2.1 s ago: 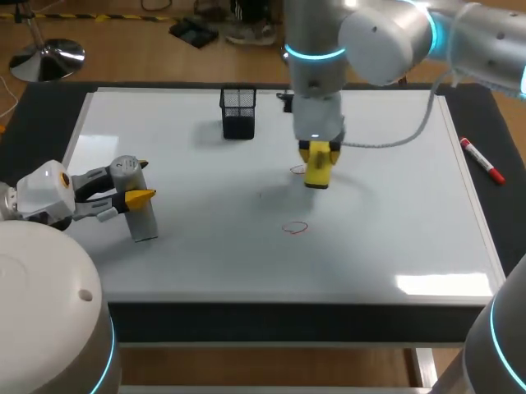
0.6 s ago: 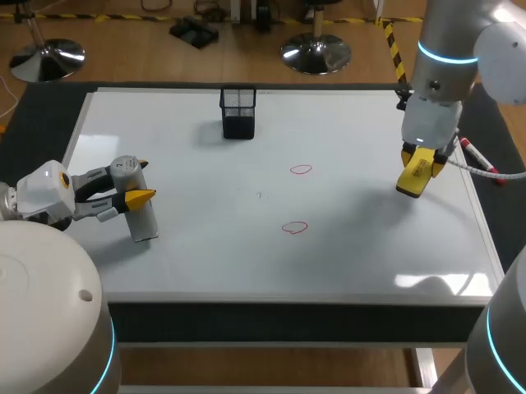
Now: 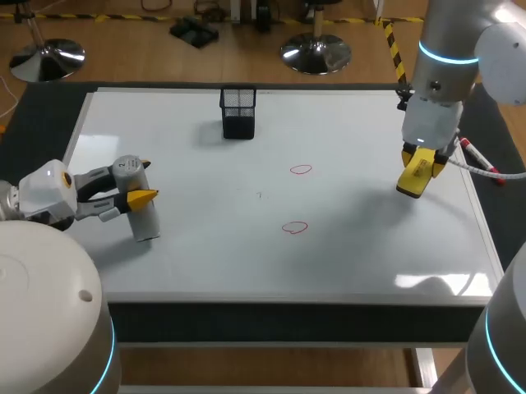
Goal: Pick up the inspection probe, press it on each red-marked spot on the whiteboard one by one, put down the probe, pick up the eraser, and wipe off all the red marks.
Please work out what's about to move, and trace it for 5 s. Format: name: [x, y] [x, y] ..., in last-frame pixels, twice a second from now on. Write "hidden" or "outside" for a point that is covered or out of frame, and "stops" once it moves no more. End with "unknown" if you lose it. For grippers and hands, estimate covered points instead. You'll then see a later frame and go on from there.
grey inspection probe: [136, 199] [162, 172] [204, 144] [243, 141] [282, 138] [306, 135] [307, 134] [307, 134] [307, 134] [305, 130] [301, 119]
robot's left gripper: [144, 176] [171, 152] [215, 125] [266, 116] [308, 115] [321, 118] [319, 116] [319, 118] [319, 118] [319, 118] [315, 101]

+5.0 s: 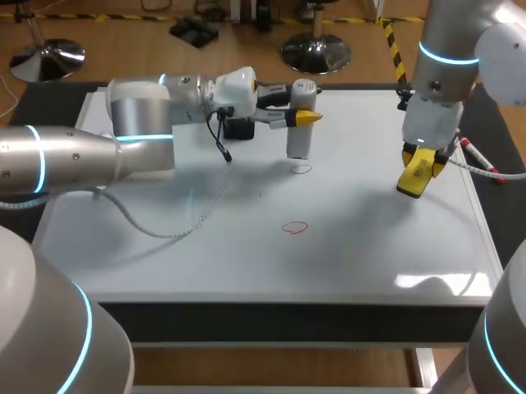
grey inspection probe: [301, 119] [300, 91] [299, 69] [297, 62] [298, 61] [298, 61] [298, 61] hidden hidden hidden hidden
yellow whiteboard eraser: [417, 171] [417, 171] [417, 171] [417, 171] [399, 168] [352, 160] [309, 156] [291, 161] [292, 164] [302, 165] [318, 167]
robot's left gripper: [315, 101] [313, 68] [313, 48] [309, 43] stops
robot's right gripper: [423, 168] [423, 168] [423, 168] [423, 168] [419, 167] [360, 150] [307, 149] [292, 155] [292, 161] [300, 161] [319, 165]

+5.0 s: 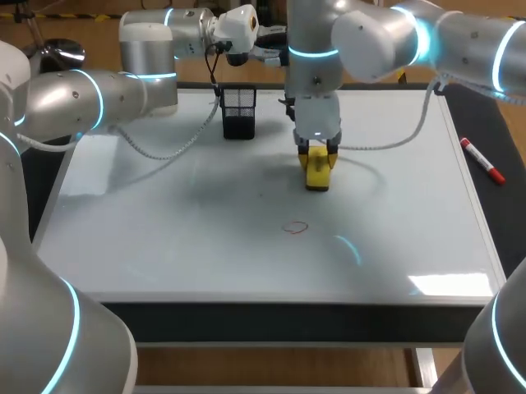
grey inspection probe: hidden hidden [298, 61] [298, 61] [297, 62] [296, 66] [294, 76] [289, 105] [286, 142] [288, 167] [292, 186]
yellow whiteboard eraser: [318, 167] [343, 161] [370, 158] [397, 166] [403, 169] stops
robot's left gripper: [310, 43] [310, 43] [310, 43] [310, 43] [310, 43] [311, 43] [306, 58] [301, 90] [297, 131] [299, 158] [306, 168]
robot's right gripper: [319, 165] [335, 156] [373, 155] [402, 164] [406, 164] stops

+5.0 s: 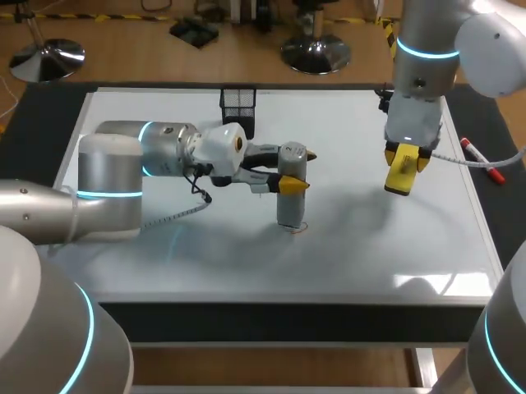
grey inspection probe: [292, 185] [295, 189] [298, 191] [298, 192] [298, 192] [291, 184] [268, 159] [237, 142] [221, 127] [216, 124] [215, 123]
robot's left gripper: [306, 167] [310, 171] [314, 175] [313, 175] [313, 176] [311, 172] [281, 141] [248, 124] [230, 110] [225, 107] [225, 107]

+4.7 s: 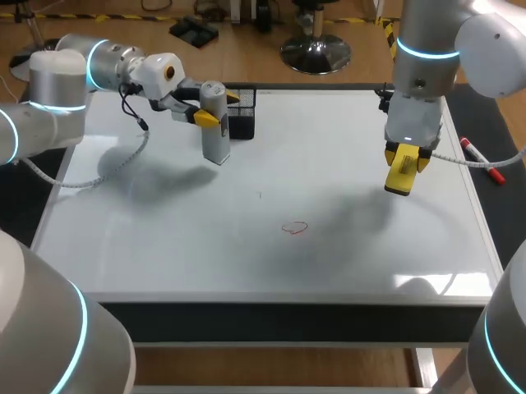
yellow whiteboard eraser: [403, 169] [394, 172] [339, 198] [302, 216] [291, 220] [283, 223] [293, 223] [313, 226] [325, 222] [325, 219] [327, 191]
robot's right gripper: [407, 164] [396, 167] [341, 190] [303, 207] [285, 213] [282, 217] [292, 218] [318, 221] [326, 215] [328, 215] [327, 182]

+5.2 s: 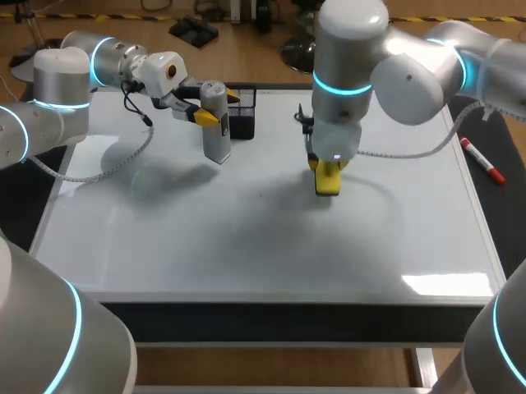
grey inspection probe: [215, 122] [215, 122] [215, 122] [215, 122] [215, 122] [215, 122] [215, 122] [215, 122] [215, 122] [215, 122] [211, 111]
yellow whiteboard eraser: [328, 173] [319, 142] [309, 128] [304, 126] [307, 128] stops
robot's left gripper: [225, 107] [225, 107] [225, 107] [225, 107] [225, 107] [225, 107] [225, 107] [225, 107] [225, 107] [225, 107] [220, 97]
robot's right gripper: [328, 166] [318, 135] [308, 121] [304, 121] [307, 124] [313, 115] [339, 101] [360, 79] [371, 71] stops

